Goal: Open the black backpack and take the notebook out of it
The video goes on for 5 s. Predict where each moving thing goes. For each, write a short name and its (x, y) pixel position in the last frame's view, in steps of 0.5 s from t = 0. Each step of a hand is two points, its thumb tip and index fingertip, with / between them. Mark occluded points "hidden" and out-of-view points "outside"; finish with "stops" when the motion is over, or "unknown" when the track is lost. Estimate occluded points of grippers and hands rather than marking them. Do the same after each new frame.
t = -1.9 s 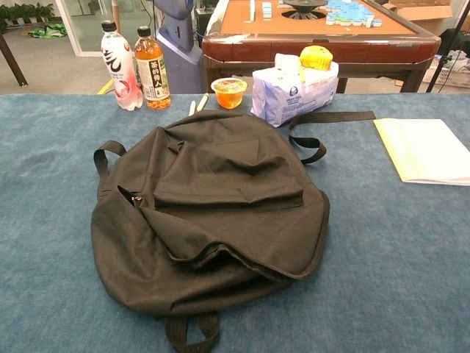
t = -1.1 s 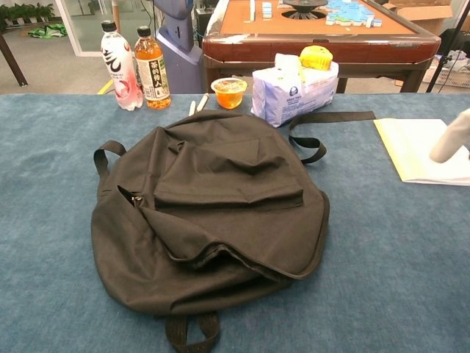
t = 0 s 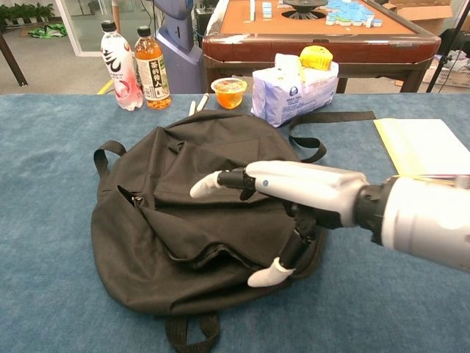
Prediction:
black backpack: (209, 215) (209, 215) (209, 215) (209, 215) (208, 214) (207, 213) (207, 208) (208, 202) (209, 197) stops
left robot hand: outside outside outside outside outside outside outside (73, 213)/(117, 184) (120, 233)/(152, 206) (133, 244)/(172, 216) (147, 244)/(189, 215)
right robot hand: (250, 282)/(192, 194) (250, 235)/(212, 163) (242, 240)/(207, 173) (235, 242)/(213, 205) (227, 209)/(216, 195) (226, 151)/(219, 139) (222, 114)/(216, 100) (205, 95)/(202, 83) (194, 86)/(190, 74) (198, 88)/(194, 76) (198, 91)/(194, 79)

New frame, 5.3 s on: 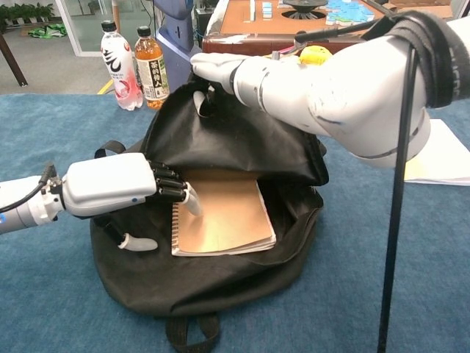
black backpack: (209, 199) (209, 199) (210, 199) (211, 200) (211, 199) (207, 203) (201, 210) (187, 225) (184, 240) stops
brown spiral notebook: (220, 212) (222, 212) (227, 211) (235, 208) (237, 203) (220, 193) (191, 180) (164, 152) (154, 154) (120, 118) (122, 120)
left robot hand: (156, 245)/(199, 214) (167, 247)/(211, 213) (179, 246)/(222, 210) (193, 238)/(228, 211) (201, 222)/(223, 213) (183, 184)/(204, 184) (149, 134)/(178, 138) (117, 65)/(157, 76) (128, 53)/(168, 63) (103, 22)/(133, 24) (135, 44)/(150, 35)
right robot hand: (198, 93)/(195, 82) (200, 94)/(197, 82) (203, 93)/(200, 81) (206, 93)/(203, 82) (208, 91)/(205, 80) (209, 92)/(206, 80) (209, 96)/(204, 82) (203, 120)/(194, 85) (206, 129)/(181, 91) (218, 126)/(191, 78) (280, 57)/(264, 35)

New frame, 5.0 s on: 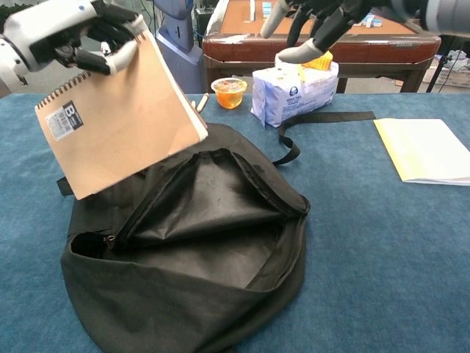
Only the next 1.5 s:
brown spiral notebook: (122, 120) (156, 152) (157, 162) (157, 162)
left robot hand: (135, 44)/(150, 35) (173, 110)/(192, 87) (137, 100)/(145, 46) outside
right robot hand: (280, 57)/(264, 35) (323, 55)/(303, 32) (375, 75)/(350, 51) (445, 80)/(433, 42)

